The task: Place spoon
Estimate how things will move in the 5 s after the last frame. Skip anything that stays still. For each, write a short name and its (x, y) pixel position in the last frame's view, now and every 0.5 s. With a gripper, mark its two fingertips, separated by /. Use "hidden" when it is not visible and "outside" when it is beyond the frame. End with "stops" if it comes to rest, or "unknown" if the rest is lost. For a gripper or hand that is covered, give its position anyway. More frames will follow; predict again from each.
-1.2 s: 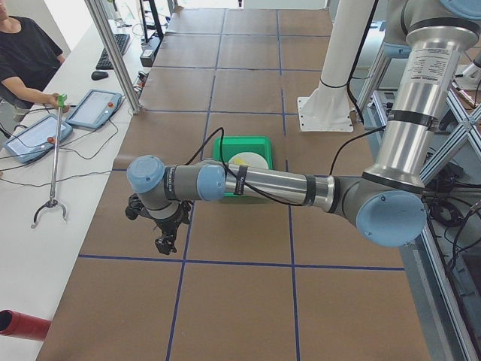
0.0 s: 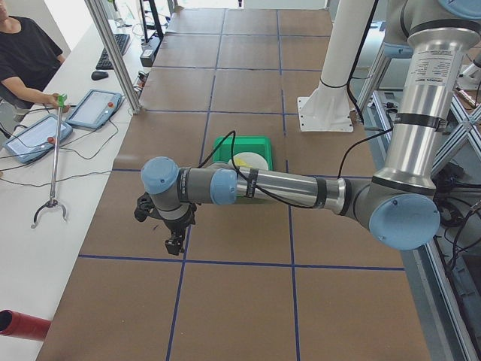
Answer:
yellow plastic spoon: (249, 167) (249, 167) (249, 167) (249, 167) (249, 167) (249, 167) (249, 167) (249, 167) (249, 167) (246, 161) (243, 155)
black robot gripper: (174, 255)/(183, 252) (193, 206)/(198, 203) (212, 169)/(214, 166) (232, 166)/(234, 164) (241, 166)/(243, 165) (242, 169)/(243, 167) (244, 171)/(245, 168) (247, 171)/(248, 168) (249, 171)/(250, 168) (247, 164)/(248, 161) (245, 156)/(246, 154)

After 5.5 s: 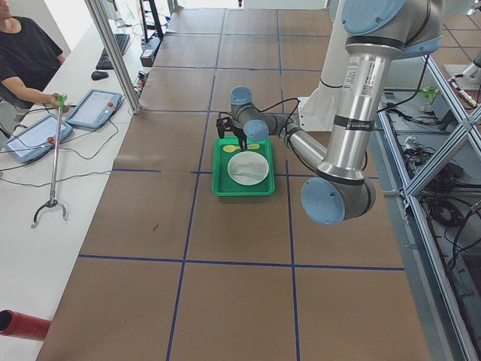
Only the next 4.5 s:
black robot gripper: (243, 149)/(244, 147) (241, 148)/(242, 146) (240, 149)/(240, 146) (240, 155)/(240, 152) (224, 196)/(226, 193) (208, 236)/(212, 233) (195, 268)/(200, 265) (195, 269)/(199, 266) stops

